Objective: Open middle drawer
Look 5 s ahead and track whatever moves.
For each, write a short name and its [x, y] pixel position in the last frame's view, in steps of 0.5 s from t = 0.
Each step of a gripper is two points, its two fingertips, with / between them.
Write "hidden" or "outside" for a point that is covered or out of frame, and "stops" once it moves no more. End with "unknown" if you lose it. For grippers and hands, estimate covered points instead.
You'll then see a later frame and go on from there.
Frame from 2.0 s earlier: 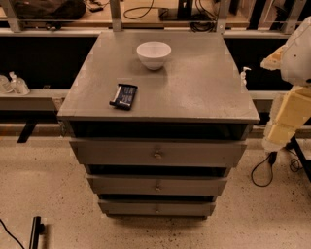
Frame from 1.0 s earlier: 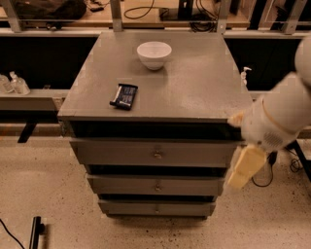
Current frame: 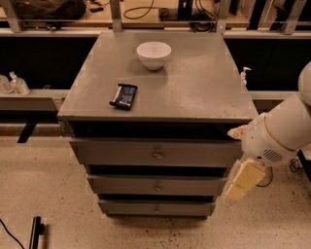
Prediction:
robot gripper: [228, 133]/[229, 202] [225, 150]/[227, 217] [222, 167]/[225, 233] [212, 168]/[218, 230] [201, 172]/[205, 232] [194, 175]/[192, 235] [186, 179]/[180, 238] [178, 179]/[174, 237] [176, 179]/[173, 235] [176, 178]/[174, 231] [179, 173]/[176, 223]

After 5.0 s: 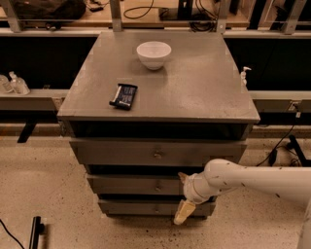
gray drawer with knob: [157, 183] [157, 183] [157, 183] [157, 184] [157, 188] [157, 192] [157, 194] stops
robot gripper: [179, 173]/[176, 223] [179, 171]/[175, 218] [177, 173]/[173, 212] [177, 174]/[173, 206] [176, 182]/[173, 202] [177, 189]/[175, 207] [181, 186]/[180, 226] [183, 179]/[180, 229] [180, 180]/[177, 227] [177, 191]/[175, 221] [176, 199]/[175, 223]

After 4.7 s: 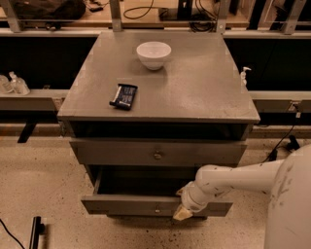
gray drawer with knob: [157, 194] [157, 197] [157, 199] [157, 200] [157, 201] [157, 201] [157, 201] [157, 201] [157, 202] [157, 204] [157, 207]
robot gripper: [176, 194]/[175, 218] [176, 201]/[175, 226] [177, 204]/[176, 227] [177, 206]/[177, 226] [177, 208]/[178, 224] [173, 203]/[175, 215] [170, 199]/[171, 205] [166, 200]/[167, 203] [166, 208]/[167, 211] [167, 214]/[168, 217] [166, 219]/[167, 222]

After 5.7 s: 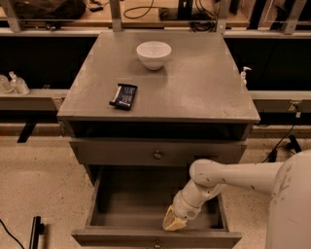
robot gripper: [163, 226]/[165, 229] [163, 226]/[165, 229] [164, 218]/[166, 221] [163, 209]/[165, 212] [160, 211]/[161, 213] [159, 216]/[160, 219] [158, 220]/[159, 223] [157, 223]/[159, 226] [156, 226]/[158, 229] stops

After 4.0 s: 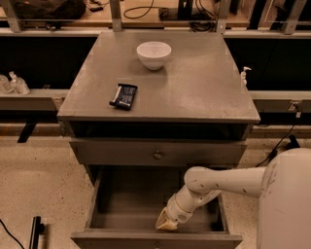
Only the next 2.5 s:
robot gripper: [156, 226]/[158, 229] [156, 227]/[158, 229] [156, 227]/[158, 230] [157, 226]/[159, 229] [160, 222]/[162, 225] [163, 217]/[165, 220]

